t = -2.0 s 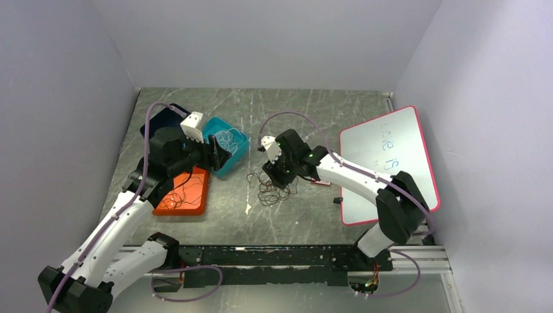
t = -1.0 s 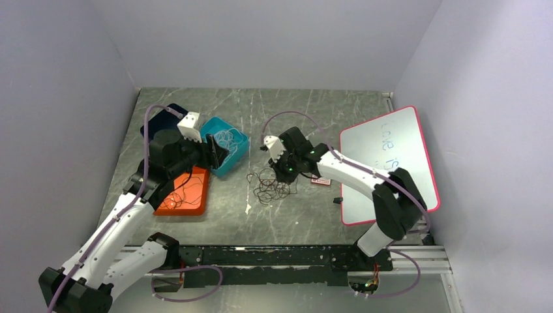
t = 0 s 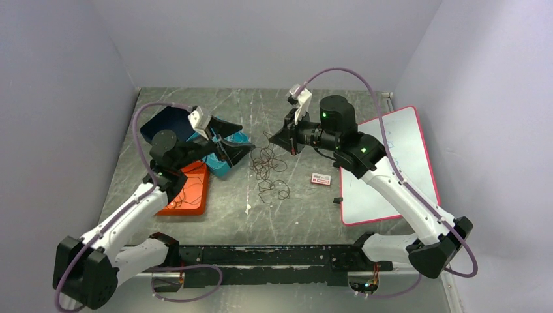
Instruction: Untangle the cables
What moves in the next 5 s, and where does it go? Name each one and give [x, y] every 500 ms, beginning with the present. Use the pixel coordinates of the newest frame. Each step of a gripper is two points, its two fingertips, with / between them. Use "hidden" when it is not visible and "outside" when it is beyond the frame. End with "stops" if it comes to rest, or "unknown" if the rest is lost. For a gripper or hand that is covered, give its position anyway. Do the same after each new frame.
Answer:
thin brown cable: [269, 156] [269, 155] [266, 151] [263, 146] [272, 135] [279, 131] [299, 125] [329, 111] [365, 93] [399, 74] [370, 86]
thin brown cable: [264, 167] [264, 163] [260, 161] [256, 158] [266, 166] [263, 174] [257, 181] [253, 184] stops
robot's left gripper: [243, 127]/[254, 145] [260, 133]/[267, 154] [262, 130]/[272, 149] [268, 136]/[273, 147] [278, 165]/[280, 169] [278, 181]/[279, 182] [276, 187]/[277, 187] [274, 190]/[275, 192] [272, 193]/[273, 196] [269, 196]/[272, 199] [268, 179]/[278, 189]
robot's right gripper: [270, 138]/[270, 138] [267, 136]/[267, 136] [262, 138]/[262, 138] [261, 134]/[261, 134] [270, 107]/[270, 107] [291, 88]/[291, 88] [331, 68]/[331, 68] [374, 59]/[374, 59] [394, 54]/[394, 54] [432, 42]/[432, 42] [414, 47]/[414, 47]

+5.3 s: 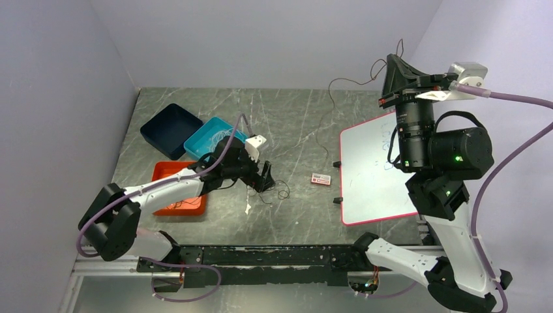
thin brown cable: [350, 95] [343, 102] [339, 108] [336, 112] [315, 122] [292, 132] [283, 138] [281, 145] [250, 111] [220, 91] [168, 76]
robot's left gripper: [259, 170]/[275, 183] [266, 180]/[280, 198] [269, 192]/[280, 209] [262, 167]/[273, 184] [264, 128]/[277, 151] [265, 106]/[280, 132] [273, 116]/[275, 120] [268, 118]/[268, 118] [237, 87]/[237, 87] [199, 67]/[199, 67] [149, 60]/[150, 60]
robot's right gripper: [392, 53]/[392, 53] [376, 60]/[376, 60] [378, 63]/[378, 63] [374, 67]/[374, 67] [340, 73]/[340, 73] [311, 86]/[311, 86] [302, 91]/[302, 91] [304, 91]/[306, 90] [307, 100]/[318, 94] [299, 116]/[309, 110] [293, 125]/[302, 120]

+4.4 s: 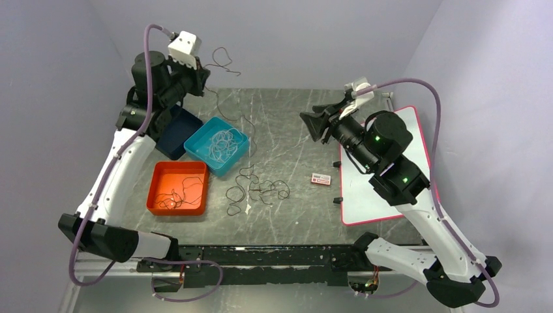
thin brown cable: [230, 93] [178, 79] [155, 85] [158, 104] [161, 114] [166, 123] hidden hidden hidden [168, 126] [168, 126]
robot's left gripper: [208, 70]/[209, 70] [155, 59]/[155, 59] [136, 67]/[136, 67] [137, 77]/[137, 77] [152, 103]/[152, 103] [164, 120]/[164, 120] [161, 124]/[172, 126] [151, 111]/[166, 113] [197, 127]/[210, 130] [217, 159]/[229, 161] [212, 155]/[227, 157]
robot's right gripper: [302, 112]/[312, 106] [294, 124]/[303, 119] [289, 130]/[298, 124] [285, 132]/[293, 126] [282, 133]/[291, 127] [282, 134]/[291, 128] [282, 135]/[291, 129] [282, 135]/[291, 130] [283, 154]/[291, 151] [261, 173]/[269, 171] [251, 172]/[259, 173]

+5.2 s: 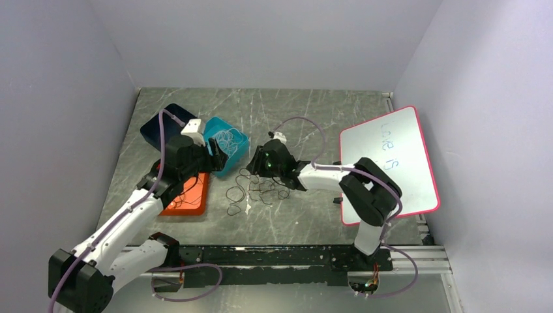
thin brown cable: [245, 190] [245, 190] [245, 190] [245, 190] [245, 189] [255, 170] [264, 150] [264, 145] [262, 142] [265, 141] [282, 129]
robot's left gripper: [211, 155]/[227, 155] [210, 154]/[226, 155] [211, 155]/[226, 156] [211, 155]/[227, 156] [211, 155]/[226, 156] [216, 147]/[232, 150] [233, 137]/[247, 148] [251, 134]/[262, 147] [270, 132]/[276, 141] [269, 153]/[270, 154] [266, 164]/[266, 164]
robot's right gripper: [247, 167]/[255, 168] [248, 165]/[253, 165] [248, 164]/[251, 164] [247, 166]/[250, 167] [250, 161]/[250, 161] [262, 135]/[262, 135] [268, 120]/[268, 120] [266, 115]/[266, 115] [262, 114]/[262, 114] [280, 102]/[280, 102] [310, 80]/[310, 80]

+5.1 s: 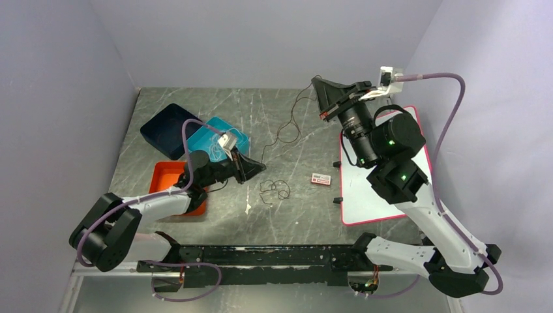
thin brown cable: [289, 124] [306, 117] [306, 121] [304, 125] [291, 128] [280, 133] [276, 139] [273, 138] [274, 138] stops
robot's left gripper: [265, 166]/[266, 166] [261, 172]/[264, 174] [252, 162]/[259, 169] [250, 142]/[259, 153] [263, 121]/[271, 138] [272, 114]/[277, 133] [274, 114]/[277, 127] [276, 119]/[276, 123] [275, 118]/[277, 125] [277, 122]/[277, 125] [277, 123]/[277, 125]
robot's right gripper: [315, 77]/[315, 77] [330, 74]/[330, 74] [329, 77]/[329, 77] [317, 83]/[317, 83] [300, 92]/[300, 92] [288, 94]/[288, 94] [283, 98]/[283, 98] [277, 100]/[277, 100] stops

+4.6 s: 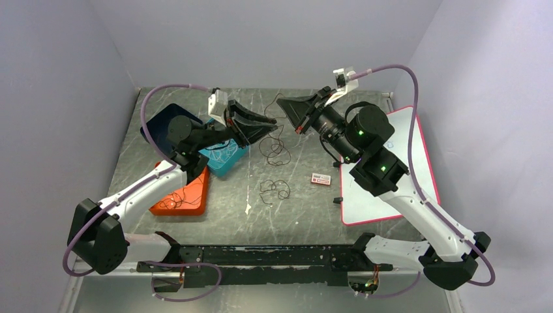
thin brown cable: [275, 137] [274, 133] [270, 128] [265, 122] [226, 113] [178, 108] [164, 106] [164, 114] [169, 125] stops
robot's left gripper: [277, 122]/[277, 126] [277, 124]/[277, 124] [275, 122]/[275, 123] [267, 108]/[267, 108] [222, 102]/[222, 102] [179, 92]/[179, 92] [160, 88]/[160, 88] [168, 107]/[168, 107] [178, 125]/[178, 125] [177, 133]/[183, 132] [160, 118]/[179, 116]
robot's right gripper: [279, 99]/[279, 99] [279, 100]/[279, 100] [278, 99]/[285, 97] [294, 100]/[304, 98] [300, 106]/[311, 104] [298, 116]/[309, 115] [304, 121]/[315, 119] [307, 122]/[318, 120] [305, 123]/[316, 121] stops

